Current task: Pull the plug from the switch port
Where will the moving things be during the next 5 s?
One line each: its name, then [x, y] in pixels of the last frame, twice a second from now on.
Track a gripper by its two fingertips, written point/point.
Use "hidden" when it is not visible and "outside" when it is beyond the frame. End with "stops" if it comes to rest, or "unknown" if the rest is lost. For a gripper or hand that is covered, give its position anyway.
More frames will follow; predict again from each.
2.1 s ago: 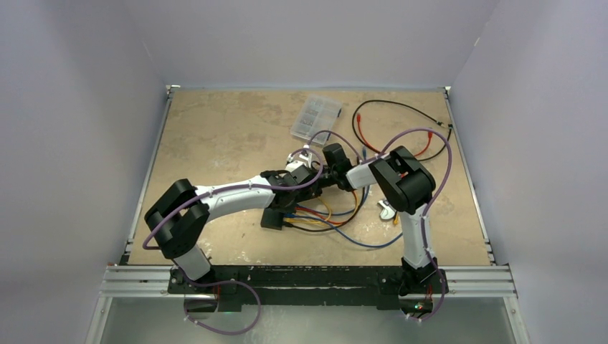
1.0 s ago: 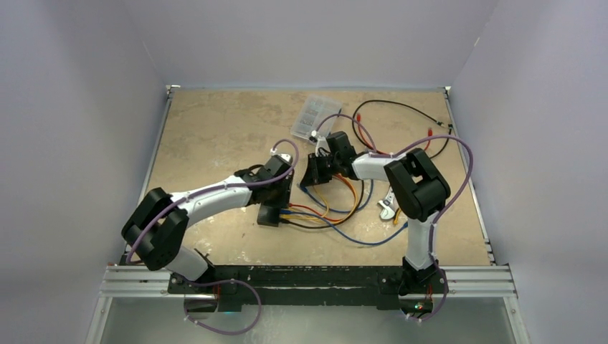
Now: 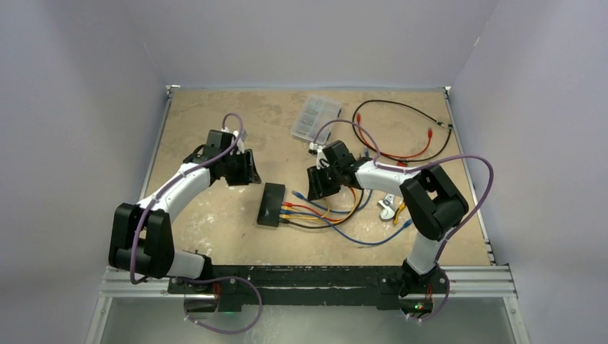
blue ethernet cable: [341, 197] [341, 197] [341, 197] [340, 196] [333, 193] [323, 188] [314, 181] [306, 172] [307, 149] [323, 130] [358, 126]
robot's right gripper: [309, 199]/[317, 196] [308, 202]/[315, 199] [309, 198]/[309, 198] [300, 192]/[300, 192] [298, 169]/[298, 169] [297, 154]/[297, 154] [294, 141]/[294, 141] [293, 131]/[293, 131] [296, 109]/[296, 109] [303, 95]/[303, 95] [355, 84]/[355, 84]

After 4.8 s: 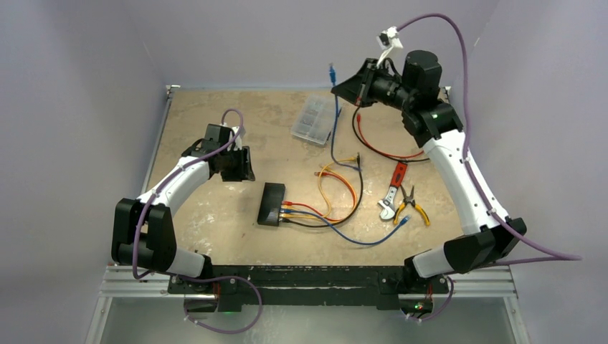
blue ethernet cable: [339, 128] [388, 120] [407, 114] [403, 127] [392, 137] [393, 145] stops
robot's left gripper: [244, 179]/[254, 178] [244, 179]/[254, 178] [244, 179]/[254, 178] [244, 179]/[254, 178] [244, 179]/[254, 178] [244, 179]/[255, 178] [244, 179]/[255, 178] [245, 180]/[256, 178] [255, 197]/[265, 193] [257, 206]/[267, 202] [260, 205]/[268, 202]
robot's right gripper: [334, 88]/[334, 88] [390, 71]/[390, 71] [408, 66]/[408, 66] [394, 86]/[394, 86] [373, 99]/[373, 99] [367, 103]/[372, 106] [362, 97]/[377, 102] [326, 145]/[341, 145] [310, 182]/[320, 182] [292, 201]/[300, 201] [286, 203]/[291, 203]

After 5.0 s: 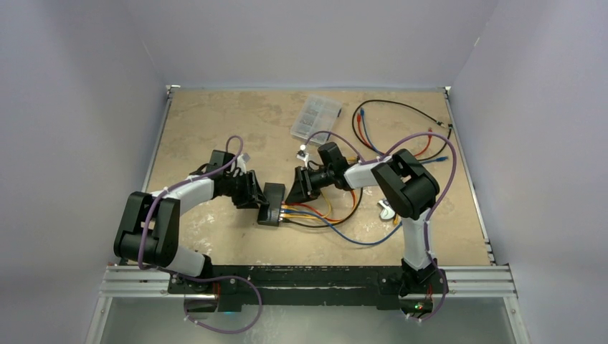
robot's left gripper: [260, 205]/[268, 202] [260, 205]/[268, 202] [260, 205]/[268, 202] [260, 205]/[267, 202] [261, 204]/[266, 202] [261, 202]/[265, 201] [262, 201]/[265, 200] [263, 201]/[265, 200] [264, 200]/[267, 199] [252, 199]/[261, 196] [271, 196]/[284, 197]

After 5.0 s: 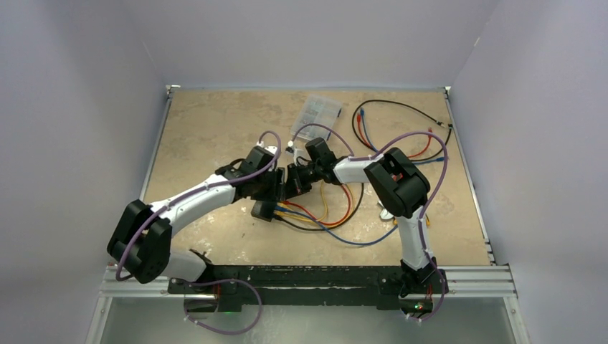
robot's left gripper: [271, 197]/[284, 198] [265, 202]/[275, 204] [264, 201]/[273, 203] [264, 200]/[270, 201] [260, 197]/[266, 199] [264, 199]/[277, 202] [265, 184]/[279, 184] [245, 179]/[256, 175] [235, 172]/[248, 169] stops
robot's right gripper: [281, 199]/[281, 199] [281, 199]/[281, 199] [280, 199]/[280, 199] [285, 203]/[285, 203] [288, 201]/[288, 201] [291, 176]/[297, 175] [297, 183]/[308, 180] [296, 198]/[303, 196] [293, 189]/[303, 186] [289, 202]/[295, 199] [294, 202]/[294, 202]

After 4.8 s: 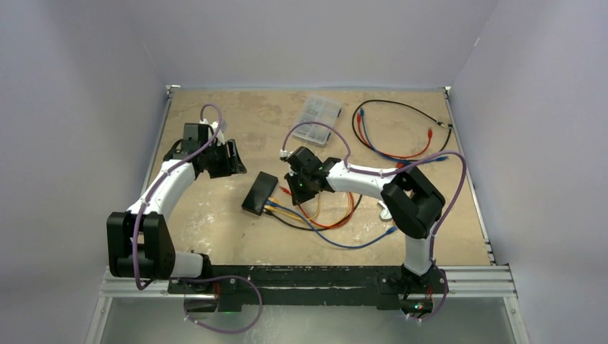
red ethernet cable: [323, 202] [317, 196] [312, 182] [309, 154] [323, 147] [364, 140] [391, 136] stops
robot's right gripper: [294, 203]/[295, 202] [291, 197]/[291, 197] [287, 169]/[287, 169] [295, 143]/[295, 143] [311, 130]/[311, 130] [353, 114]/[353, 114] [387, 108]/[387, 108] [385, 112]/[385, 112] [380, 114]/[380, 114] [371, 113]/[373, 113] [362, 114]/[371, 117]

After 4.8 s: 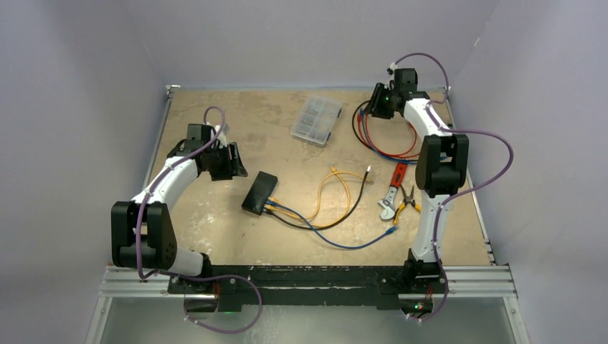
black network switch: [260, 193] [260, 193] [260, 193] [260, 193] [265, 195] [271, 198] stops
blue ethernet cable: [331, 231] [331, 231] [331, 231] [331, 231] [336, 233] [344, 235] stops
yellow ethernet cable: [321, 210] [321, 210] [321, 210] [321, 210] [326, 209] [331, 208] stops
black ethernet cable: [329, 212] [329, 212] [329, 212] [329, 212] [333, 211] [339, 210] stops
robot's left gripper: [234, 176]/[247, 174] [234, 176]/[247, 174] [233, 179]/[246, 175] [244, 197]/[255, 192] [249, 196]/[259, 191] [264, 200]/[273, 196] [260, 196]/[269, 192] [259, 195]/[268, 191] [260, 201]/[269, 198] stops
robot's right gripper: [364, 112]/[372, 114] [358, 120]/[370, 124] [313, 159]/[327, 158] [283, 190]/[294, 190] [277, 193]/[286, 195] [276, 191]/[285, 192] [281, 193]/[291, 193] [294, 203]/[304, 204] [292, 206]/[299, 207] [288, 203]/[292, 204] [286, 201]/[289, 202]

